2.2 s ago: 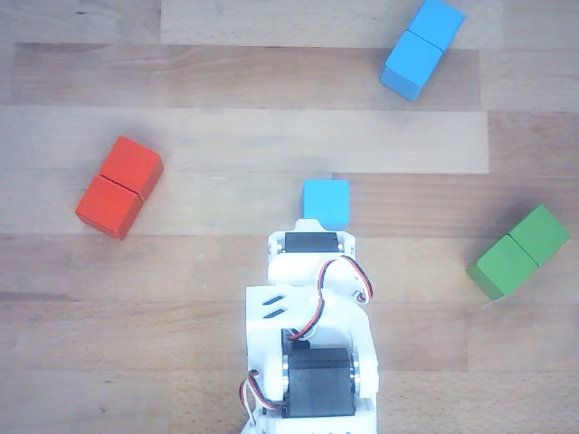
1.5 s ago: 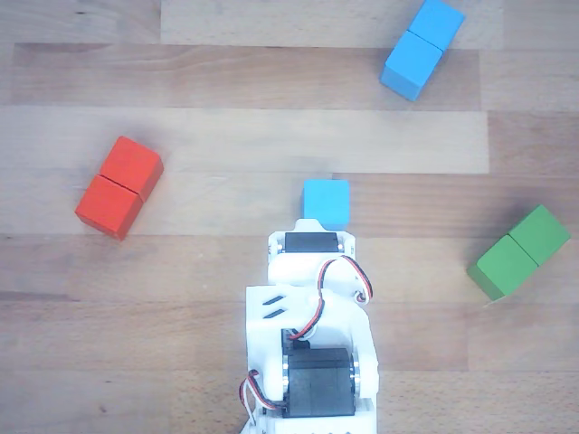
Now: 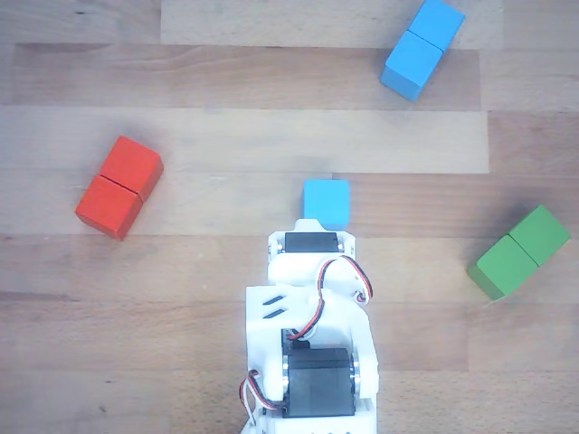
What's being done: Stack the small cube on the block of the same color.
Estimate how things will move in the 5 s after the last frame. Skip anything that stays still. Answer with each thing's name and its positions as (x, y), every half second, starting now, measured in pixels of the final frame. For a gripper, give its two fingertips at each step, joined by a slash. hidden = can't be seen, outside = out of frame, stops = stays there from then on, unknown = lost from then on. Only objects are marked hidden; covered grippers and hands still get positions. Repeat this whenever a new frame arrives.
white robot gripper: (308, 224)/(308, 233) (311, 199)/(311, 210) (316, 182)/(316, 201) (323, 170)/(322, 204) (330, 170)/(327, 224) (329, 174)/(327, 232) (329, 174)/(327, 230) (328, 180)/(327, 228) (330, 176)/(328, 221) (333, 165)/(331, 211) (380, 80)/(373, 128)

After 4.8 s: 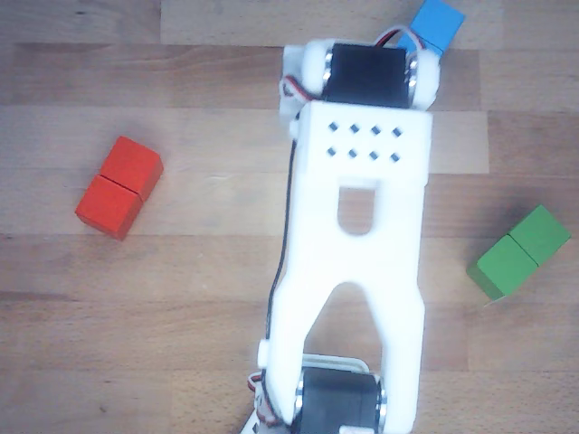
white robot gripper: (355, 113)/(350, 161) (417, 31)/(408, 78) (429, 22)/(420, 69) (429, 23)/(420, 70) (429, 23)/(420, 71) (430, 18)/(420, 73) (442, 15)/(429, 76) (497, 36)/(473, 89) (551, 56)/(518, 101) (445, 117)/(428, 156) (318, 182)/(318, 204)

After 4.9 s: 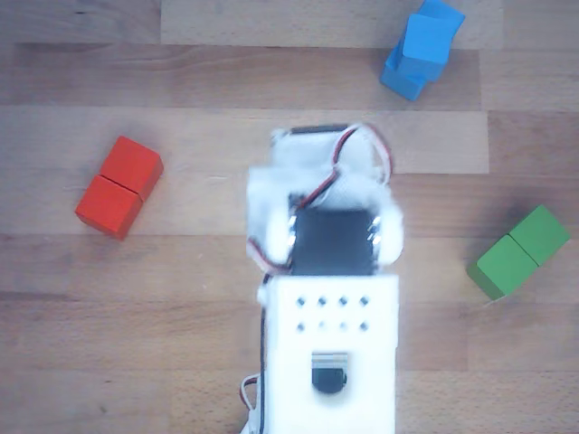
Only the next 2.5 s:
white robot gripper: (324, 172)/(324, 197) (292, 221)/(294, 232) (294, 223)/(295, 233) (302, 224)/(303, 233) (308, 224)/(308, 233) (308, 224)/(308, 233)

